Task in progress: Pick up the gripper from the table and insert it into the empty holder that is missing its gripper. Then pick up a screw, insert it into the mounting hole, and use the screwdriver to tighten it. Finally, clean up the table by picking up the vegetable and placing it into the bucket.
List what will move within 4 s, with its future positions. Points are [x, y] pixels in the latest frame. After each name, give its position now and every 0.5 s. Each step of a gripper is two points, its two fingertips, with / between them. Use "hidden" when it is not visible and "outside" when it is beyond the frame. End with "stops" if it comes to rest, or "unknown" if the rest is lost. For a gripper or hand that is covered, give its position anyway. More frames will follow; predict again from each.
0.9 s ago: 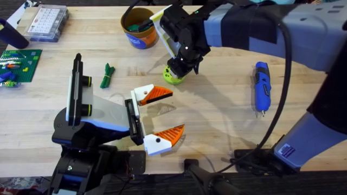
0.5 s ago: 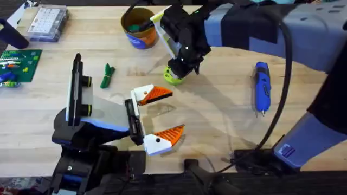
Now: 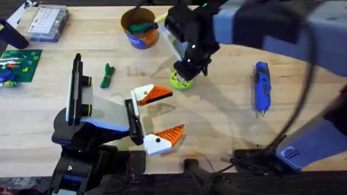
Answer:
left gripper: [172, 93]/[184, 125] [171, 90]/[184, 120] [166, 84]/[182, 113] [154, 73]/[175, 96] [150, 70]/[173, 91] stops
right gripper: [181, 81]/[182, 75] [183, 77]/[184, 70] [183, 73]/[184, 64] [171, 74]/[176, 60] [169, 76]/[173, 63] [169, 75]/[172, 65] [170, 75]/[173, 66] [172, 76]/[174, 67] [173, 76]/[175, 68]

